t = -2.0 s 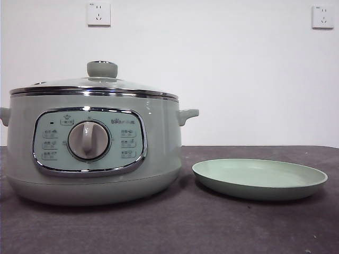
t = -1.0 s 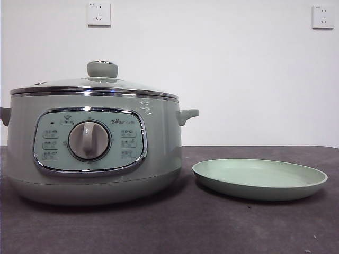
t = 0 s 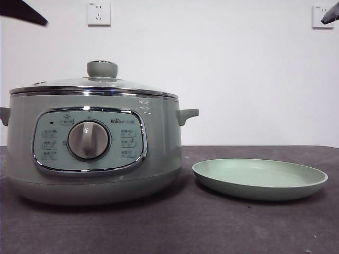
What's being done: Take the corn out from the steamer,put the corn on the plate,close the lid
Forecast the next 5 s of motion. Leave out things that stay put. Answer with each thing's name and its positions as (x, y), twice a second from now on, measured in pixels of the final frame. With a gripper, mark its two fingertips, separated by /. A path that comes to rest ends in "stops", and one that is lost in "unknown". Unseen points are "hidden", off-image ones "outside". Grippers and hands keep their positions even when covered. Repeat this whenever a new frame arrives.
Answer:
glass steamer lid with knob: (94, 85) (94, 85) (94, 85) (83, 62) hidden hidden hidden hidden hidden hidden (53, 2)
yellow corn cob: hidden hidden hidden hidden hidden hidden hidden hidden (137, 39) (242, 27) (272, 70)
left gripper: (46, 25)/(48, 22) (74, 61)/(100, 50) (89, 76)/(118, 67) (78, 51)/(104, 43) outside outside outside outside outside outside outside
right gripper: (321, 21)/(324, 24) (321, 22)/(324, 25) (321, 22)/(323, 25) (274, 29)/(276, 32) (123, 39)/(164, 68) (83, 93)/(126, 101) (90, 137)/(125, 140) (97, 139)/(117, 141) (128, 41)/(145, 36) (231, 31)/(247, 22) (260, 78)/(277, 67)

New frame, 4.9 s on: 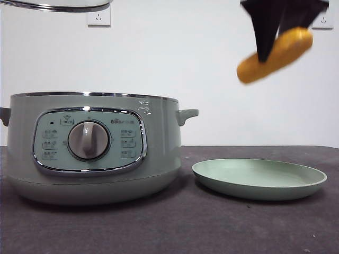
glass steamer lid with knob: (52, 2) (56, 2) (56, 2) (56, 3) (61, 12) (76, 41) (95, 79) (96, 86) stops
yellow corn cob: (275, 55) (259, 130) (252, 151) (257, 164) (260, 172) stops
left gripper: outside outside outside outside outside outside (92, 65)/(119, 63) (92, 77)/(119, 72) (90, 78)/(122, 73) (55, 20)/(80, 10) (31, 18)/(34, 14)
right gripper: (263, 62)/(280, 50) (248, 136)/(265, 129) (242, 156)/(260, 149) (241, 168)/(268, 163) (241, 171)/(277, 168) (239, 144)/(280, 145) (244, 78)/(284, 84) (264, 53)/(305, 61) (264, 53)/(306, 62) (284, 38)/(309, 44) (304, 40)/(308, 45)

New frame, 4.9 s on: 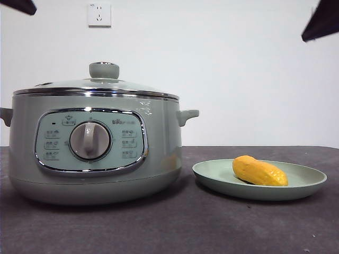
left gripper: (33, 14)/(36, 10) (20, 35)/(24, 30) (7, 50)/(12, 45) outside outside outside outside outside outside outside outside
right gripper: (302, 36)/(305, 41) (314, 56)/(318, 62) (324, 72)/(328, 78) (324, 72)/(328, 78) (324, 72)/(328, 78) (324, 72)/(328, 78) (325, 73)/(330, 80) (330, 78)/(335, 84) outside outside outside

